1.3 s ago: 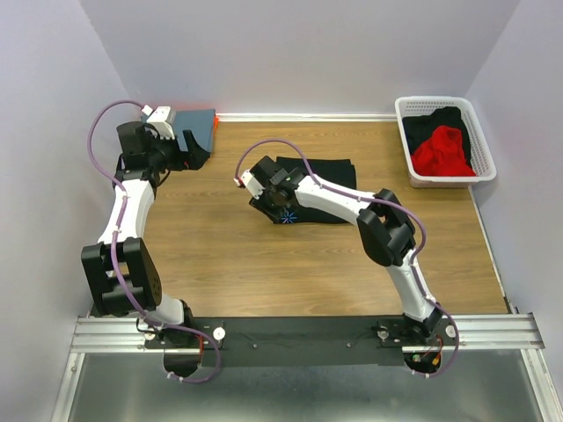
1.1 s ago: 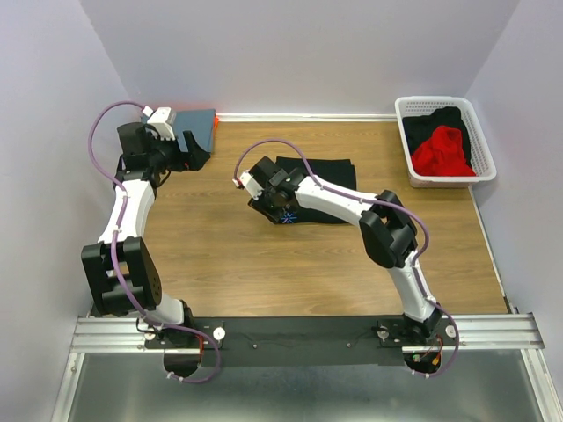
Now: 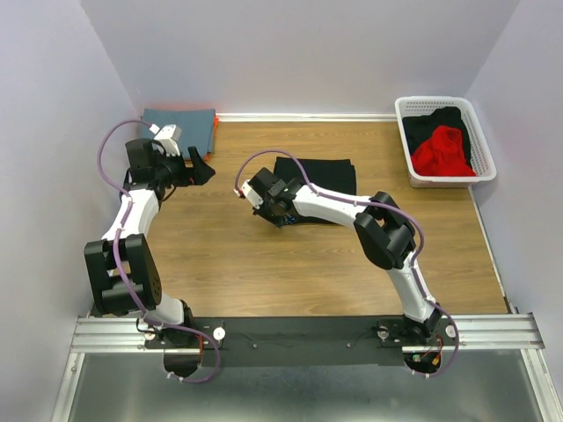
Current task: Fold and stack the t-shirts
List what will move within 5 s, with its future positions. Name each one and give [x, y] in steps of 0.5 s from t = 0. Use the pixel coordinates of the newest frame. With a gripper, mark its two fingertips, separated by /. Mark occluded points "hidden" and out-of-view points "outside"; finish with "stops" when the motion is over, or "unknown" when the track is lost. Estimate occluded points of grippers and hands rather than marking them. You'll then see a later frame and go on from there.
folded black t-shirt with blue print: [315, 191] [318, 189] [316, 190] [312, 191] [306, 193] [300, 188] [291, 178] [244, 148] [209, 127] [203, 122] [198, 121]
robot's left gripper: [192, 172]/[214, 170] [213, 190]/[232, 185] [245, 199]/[259, 187] [266, 190]/[277, 175] [276, 186]/[285, 173] [281, 178]/[286, 170] [273, 155]/[274, 155] [231, 116]/[231, 116] [202, 97]/[202, 97] [200, 89]/[200, 89] [200, 82]/[200, 82]
robot's right gripper: [277, 223]/[277, 222] [280, 210]/[280, 210] [277, 209]/[277, 209] [273, 206]/[273, 206] [269, 200]/[269, 200] [266, 199]/[266, 199] [261, 206]/[279, 186] [309, 172]/[332, 156] [313, 177]/[336, 160] stops

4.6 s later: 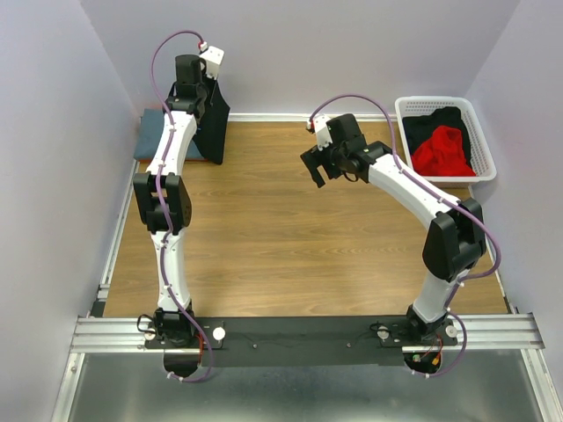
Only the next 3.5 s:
folded black t-shirt with blue print: [203, 122] [197, 121] [191, 120] [185, 119] [183, 122] [174, 129] stops
robot's left gripper: [200, 89]/[200, 89] [199, 79]/[200, 80] [193, 79]/[193, 79] [180, 85]/[180, 85] [170, 88]/[170, 88] [135, 77]/[155, 85] [147, 46]/[179, 61] [210, 137]/[237, 148]
robot's right gripper: [314, 178]/[337, 161] [314, 178]/[337, 161] [314, 178]/[337, 161] [312, 177]/[336, 161] [312, 180]/[335, 164] [311, 178]/[334, 162] [331, 164]/[356, 151] [367, 174]/[394, 168]

